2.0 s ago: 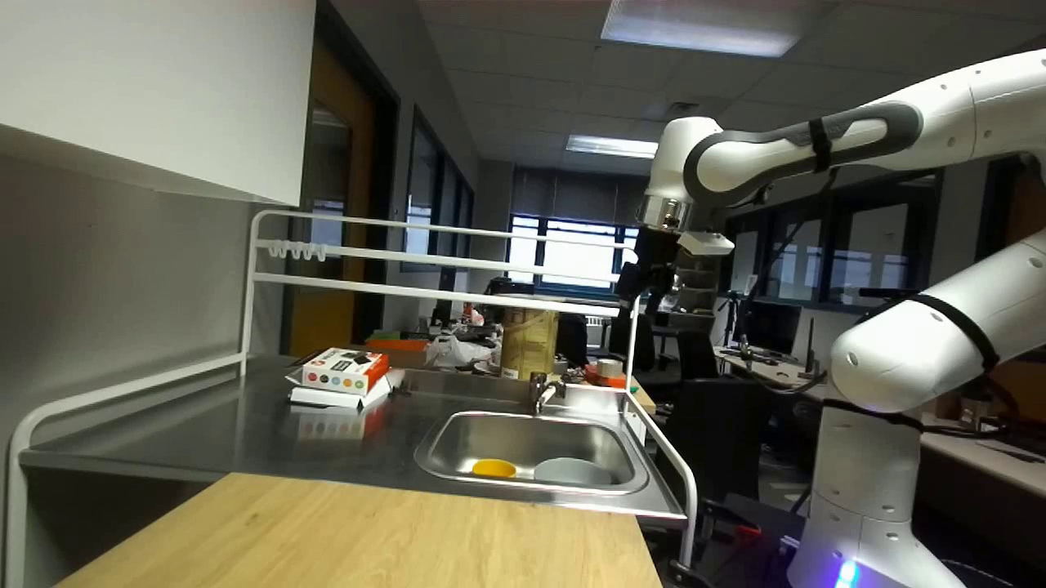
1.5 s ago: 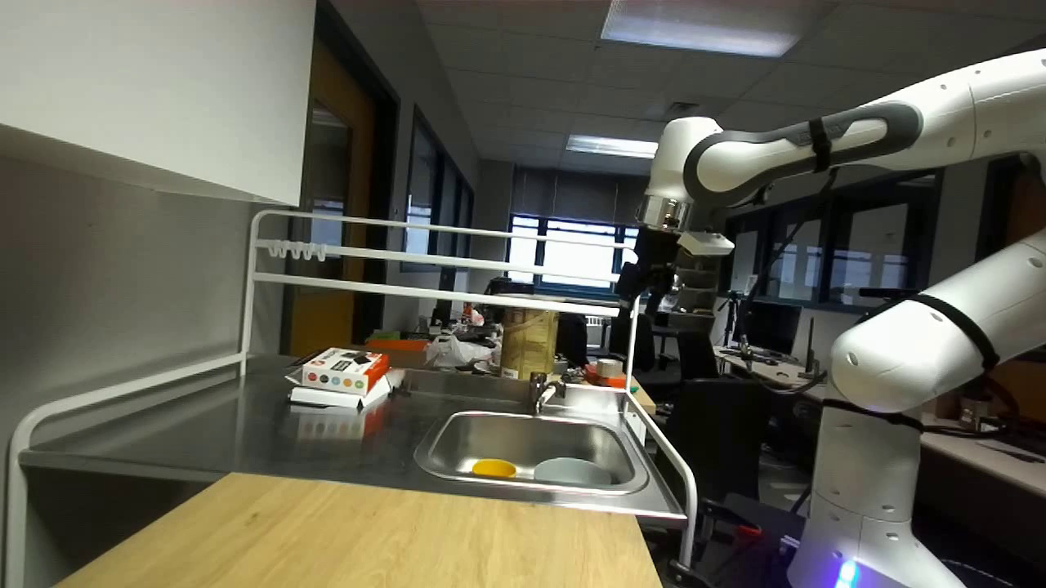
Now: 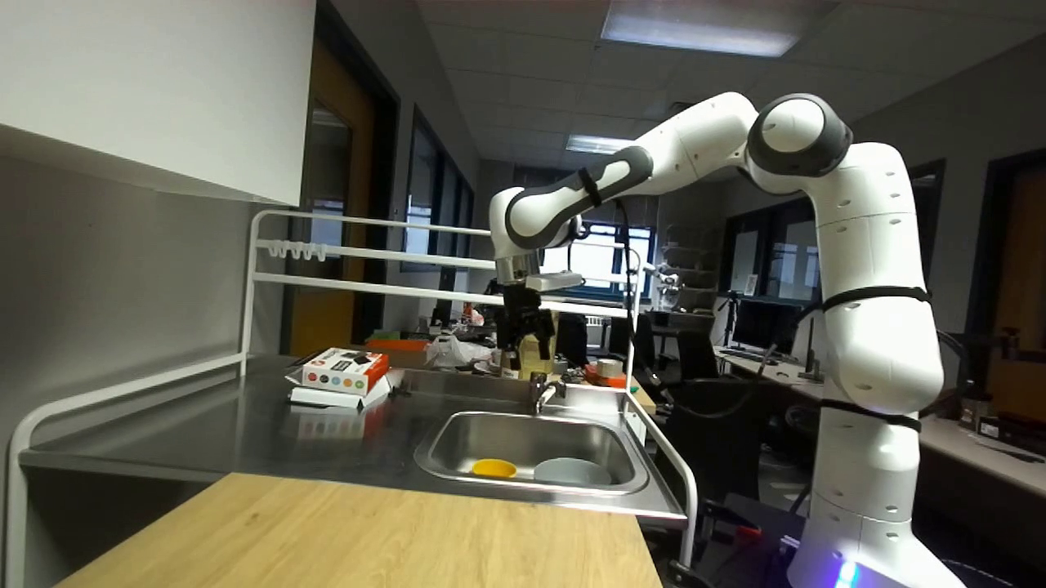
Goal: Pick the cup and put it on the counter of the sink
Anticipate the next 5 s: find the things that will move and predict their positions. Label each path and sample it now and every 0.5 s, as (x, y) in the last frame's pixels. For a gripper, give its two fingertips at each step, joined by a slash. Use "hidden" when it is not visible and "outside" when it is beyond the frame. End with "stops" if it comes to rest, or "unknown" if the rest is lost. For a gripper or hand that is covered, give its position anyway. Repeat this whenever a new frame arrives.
gripper: (545, 357)/(518, 367) (539, 360)/(512, 370) (524, 402)/(499, 407) (536, 464)/(508, 466) (548, 468)/(516, 469) (534, 458)/(498, 460) (532, 450)/(492, 458) (549, 466)/(512, 478) (541, 475)/(528, 479) (533, 470)/(528, 472) (518, 456)/(515, 457)

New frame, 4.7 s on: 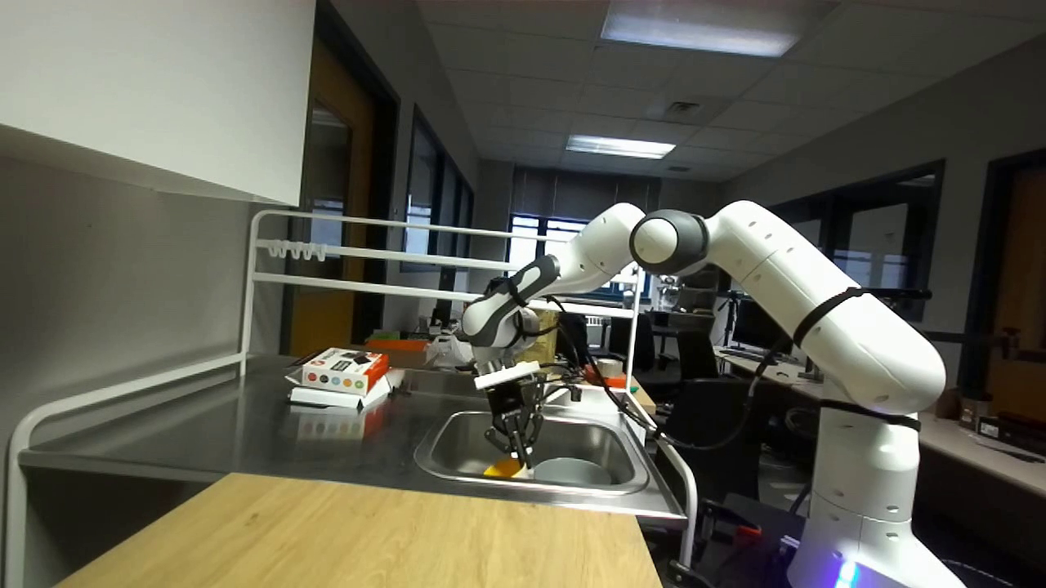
white and yellow mug: (510, 488) (494, 472) (481, 443) (468, 413) (452, 386) (428, 367) (420, 371) (425, 386) (427, 398) (431, 401) (452, 410)
gripper: (529, 466)/(526, 467) (513, 448)/(510, 449) (502, 418)/(499, 419) (490, 394)/(487, 395) (484, 371)/(481, 371) (456, 352)/(453, 352) (449, 359)/(446, 359) (454, 374)/(451, 374) (454, 385)/(451, 385) (458, 389)/(449, 387) (473, 388)/(442, 383)

